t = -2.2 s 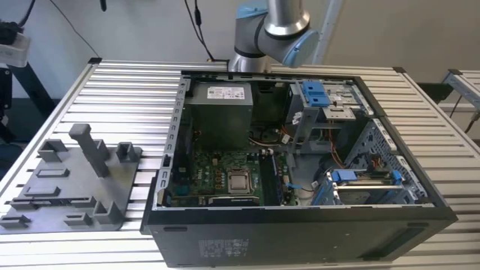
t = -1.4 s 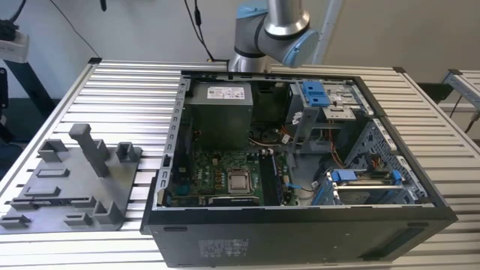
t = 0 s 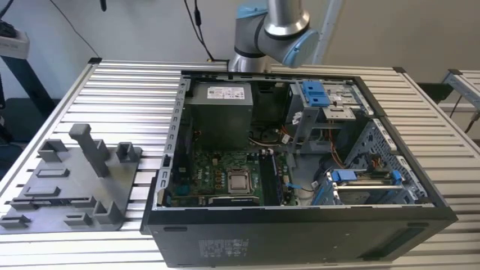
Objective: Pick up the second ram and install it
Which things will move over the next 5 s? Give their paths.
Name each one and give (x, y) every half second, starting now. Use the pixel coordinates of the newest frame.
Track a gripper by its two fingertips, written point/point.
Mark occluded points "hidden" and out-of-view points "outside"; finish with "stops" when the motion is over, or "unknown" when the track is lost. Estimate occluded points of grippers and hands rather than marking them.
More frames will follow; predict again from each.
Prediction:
gripper: (6, 146)/(6, 146) (6, 146)/(6, 146) (6, 146)/(6, 147) (9, 139)/(2, 153) (10, 135)/(0, 157) (11, 134)/outside (13, 136)/(1, 160) (15, 138)/(4, 162) (17, 140)/(6, 164) (19, 142)/(8, 166) (21, 144)/(11, 168)

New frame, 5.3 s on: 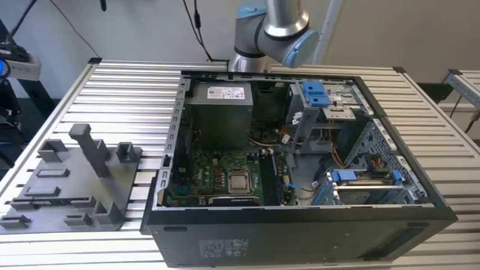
gripper: (23, 145)/(13, 169) (26, 147)/(16, 171) (28, 149)/(18, 173) (29, 151)/(20, 174) (31, 152)/(22, 176) (33, 154)/(23, 178) (34, 156)/(25, 179) (35, 158)/(26, 181) (36, 160)/(28, 183) (37, 161)/(29, 184) (39, 163)/(31, 186)

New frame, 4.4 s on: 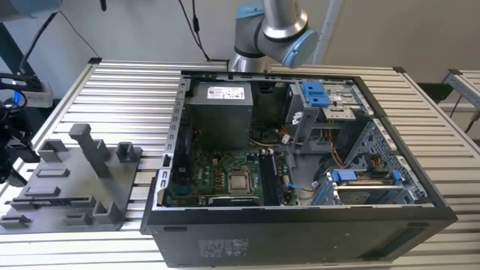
gripper: (37, 161)/(28, 184) (39, 163)/(30, 185) (42, 165)/(33, 187) (44, 167)/(36, 189) (46, 169)/(38, 191) (48, 171)/(41, 193) (51, 173)/(44, 195) (53, 175)/(46, 197) (55, 178)/(48, 199) (56, 180)/(49, 201) (57, 182)/(51, 204)

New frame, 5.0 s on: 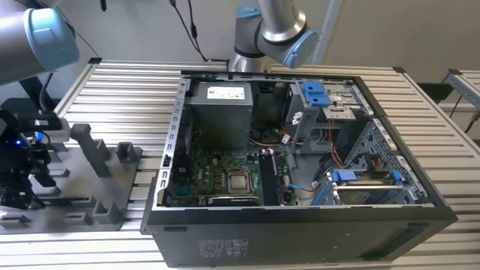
gripper: (57, 182)/(51, 204) (58, 185)/(52, 206) (59, 186)/(53, 207) (59, 186)/(53, 207) (59, 188)/(54, 205) (58, 192)/(56, 201) stops

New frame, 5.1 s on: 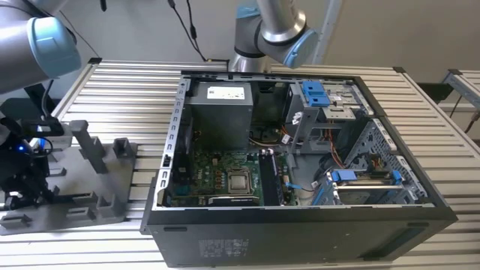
RAM stick: (53, 200) (51, 196) (48, 192) (45, 188) (44, 186) (42, 185) (41, 183) (39, 181) (38, 179) (36, 176) (35, 173)
gripper: (57, 195)/(57, 197) (53, 192)/(52, 194) (48, 189)/(47, 191) (44, 186)/(43, 188) (43, 185)/(42, 187) (41, 183)/(40, 186) (38, 181)/(37, 184) (36, 180)/(35, 182) (34, 178)/(33, 180) (32, 176)/(31, 178) (29, 174)/(28, 176)

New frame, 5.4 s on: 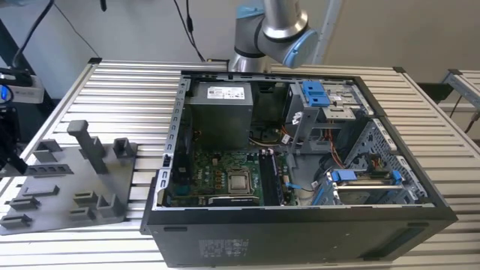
RAM stick: (34, 171) (32, 167) (29, 163) (26, 159) (24, 155) (21, 150) (17, 145) (14, 140) (12, 135) (10, 128) (7, 123)
gripper: (26, 171)/(25, 174) (22, 169)/(21, 171) (18, 165)/(17, 168) (13, 162)/(12, 164) (8, 158)/(7, 161) (3, 155)/(2, 157) outside outside outside outside outside

